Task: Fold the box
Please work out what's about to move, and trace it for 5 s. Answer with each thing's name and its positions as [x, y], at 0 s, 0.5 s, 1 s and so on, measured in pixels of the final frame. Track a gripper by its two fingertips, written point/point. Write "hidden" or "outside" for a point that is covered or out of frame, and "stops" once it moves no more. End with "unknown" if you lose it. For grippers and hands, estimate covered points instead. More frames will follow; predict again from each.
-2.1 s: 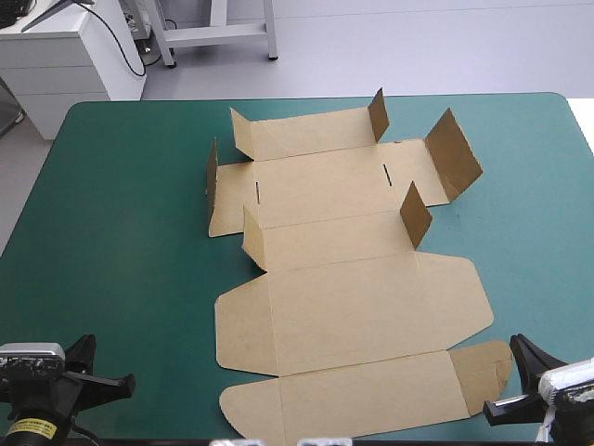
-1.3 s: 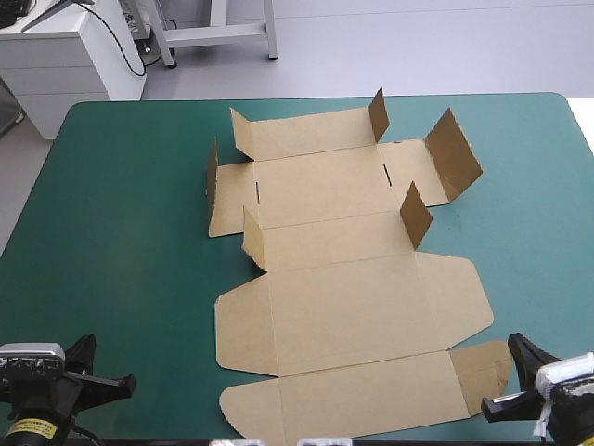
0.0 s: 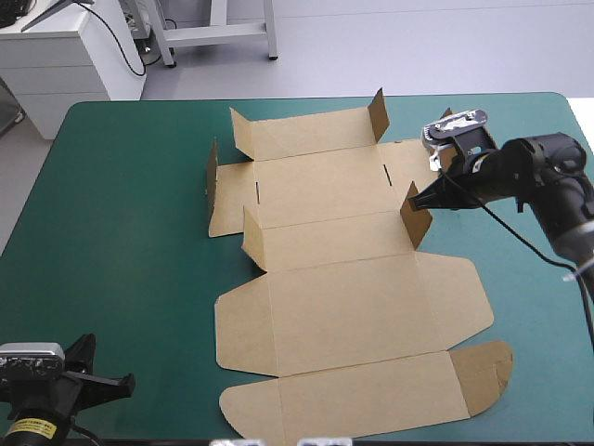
brown cardboard box: [347, 266] [347, 266] [347, 266] [360, 272] [347, 266] [319, 277] [311, 275] stops
left gripper: [85, 335]/[93, 335] [85, 335]/[93, 335] [85, 335]/[93, 335] [85, 335]/[93, 335] [85, 335]/[93, 335] [85, 335]/[93, 335] [85, 335]/[93, 335] [83, 332]/[90, 332] [61, 313]/[70, 313] [64, 258]/[73, 258] [101, 226]/[108, 229]
right gripper: [434, 190]/[444, 187] [424, 200]/[448, 189] [412, 217]/[432, 206] [417, 220]/[423, 216] [390, 184]/[393, 179] [333, 196]/[334, 189] [318, 195]/[320, 186] [322, 194]/[330, 168] [359, 169]/[374, 148] [413, 191]/[439, 178] [447, 224]/[463, 211]

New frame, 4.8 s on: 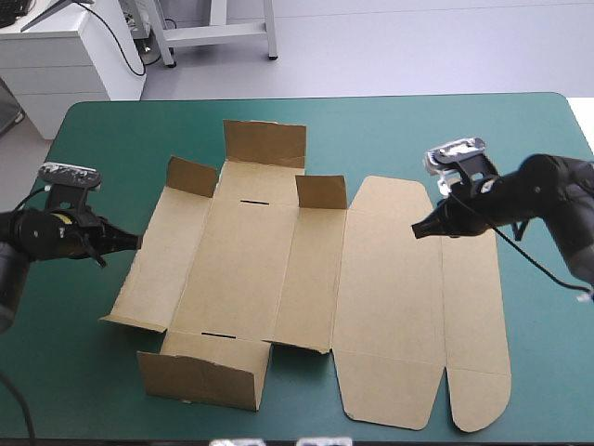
brown cardboard box: [313, 277] [313, 277] [313, 277] [314, 277] [316, 277] [309, 279] [301, 281] [286, 291] [303, 293] [317, 292] [310, 294]
left gripper: [95, 218]/[104, 220] [115, 241]/[117, 247] [128, 247]/[133, 251] [144, 262]/[169, 249] [154, 261]/[185, 251] [176, 231]/[197, 226] [199, 200]/[208, 200] [234, 175]/[239, 178] [268, 170]/[271, 174] [291, 167]/[292, 172] [279, 169]/[280, 175]
right gripper: [440, 212]/[460, 198] [462, 250]/[470, 237] [466, 260]/[470, 246] [466, 260]/[470, 247] [466, 260]/[470, 247] [467, 259]/[470, 248] [467, 257]/[470, 248] [468, 255]/[471, 248] [468, 254]/[471, 247] [470, 245]/[473, 239] [473, 235]/[475, 229]

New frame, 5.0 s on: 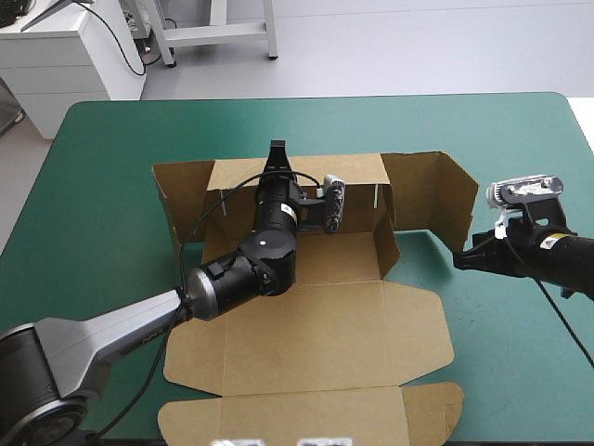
right gripper: [473, 242]/[475, 235] [468, 180]/[471, 175] [442, 147]/[443, 142] [430, 153]/[430, 148] [418, 188]/[418, 183] [407, 226]/[408, 219] [402, 236]/[402, 230] [380, 253]/[379, 247] [364, 245]/[370, 236] [360, 225]/[387, 214] [366, 212]/[387, 205]

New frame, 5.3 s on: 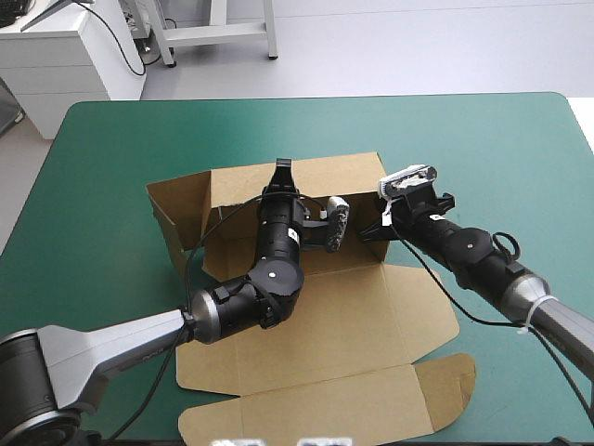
brown cardboard box: [306, 293] [316, 287] [322, 283] [327, 279] [329, 277] [332, 280] [335, 279] [334, 282] [341, 294] [343, 293] [342, 285]
left gripper: [283, 177]/[283, 182] [293, 166]/[292, 200] [271, 164]/[269, 204] [241, 165]/[238, 206] [169, 159]/[167, 187] [111, 168]/[111, 177] [114, 178]/[114, 183] stops
right gripper: [369, 204]/[387, 200] [377, 194]/[385, 192] [382, 187]/[387, 185] [386, 180]/[391, 178] [388, 175]/[394, 173] [394, 172]/[400, 171] [406, 168]/[411, 167] [411, 177]/[417, 176] [418, 191]/[424, 191] [410, 186]/[417, 186] [403, 179]/[433, 179]

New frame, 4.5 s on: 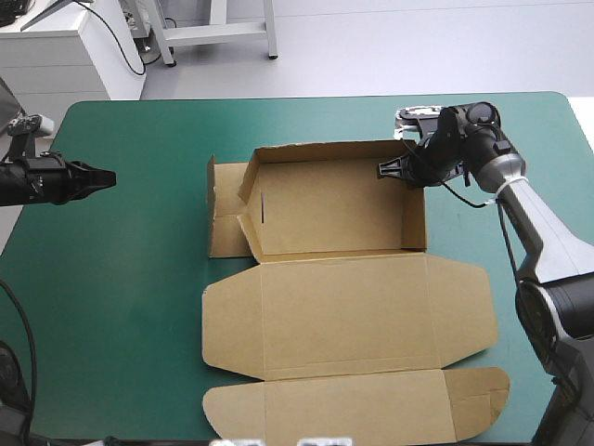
brown cardboard box: [343, 293] [341, 285] [341, 282] [341, 282] [341, 281] [347, 260] [320, 237] [334, 234] [348, 231] [353, 231] [353, 224]
left gripper: [115, 176]/[115, 180] [115, 176]/[115, 180] [115, 176]/[115, 180] [115, 176]/[115, 180] [115, 176]/[115, 180] [117, 176]/[117, 180] [151, 178]/[151, 184] [186, 168]/[185, 174] [220, 158]/[219, 165] [232, 143]/[222, 161] [243, 146]/[232, 161]
right gripper: [409, 186]/[416, 186] [402, 179]/[435, 178] [394, 178]/[439, 179] [393, 200]/[436, 203] [408, 211]/[415, 211] [416, 175]/[423, 174] [406, 152]/[412, 151] [410, 151]/[417, 151] [415, 151]/[421, 150] [416, 150]/[423, 150] [411, 143]/[418, 142]

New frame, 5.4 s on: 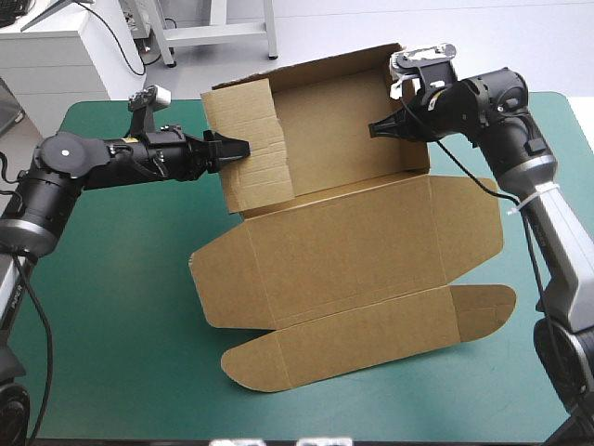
brown cardboard box: [347, 217] [354, 215] [360, 213] [367, 213] [367, 221] [348, 252] [338, 290] [337, 296] stops
left gripper: [249, 149]/[236, 161] [258, 147]/[240, 159] [268, 146]/[244, 158] [264, 149]/[248, 157] [254, 155]/[248, 157] [252, 174]/[245, 175] [255, 207]/[248, 207] [259, 211]/[253, 211] [273, 214]/[244, 211] [259, 187]/[223, 180] [235, 153]/[204, 145]
right gripper: [400, 132]/[407, 131] [401, 123]/[408, 122] [402, 114]/[409, 112] [406, 110]/[412, 108] [410, 122]/[416, 120] [407, 168]/[414, 167] [401, 214]/[408, 214] [402, 222]/[409, 222] [385, 219]/[417, 217] [384, 199]/[432, 197] [394, 178]/[444, 177]

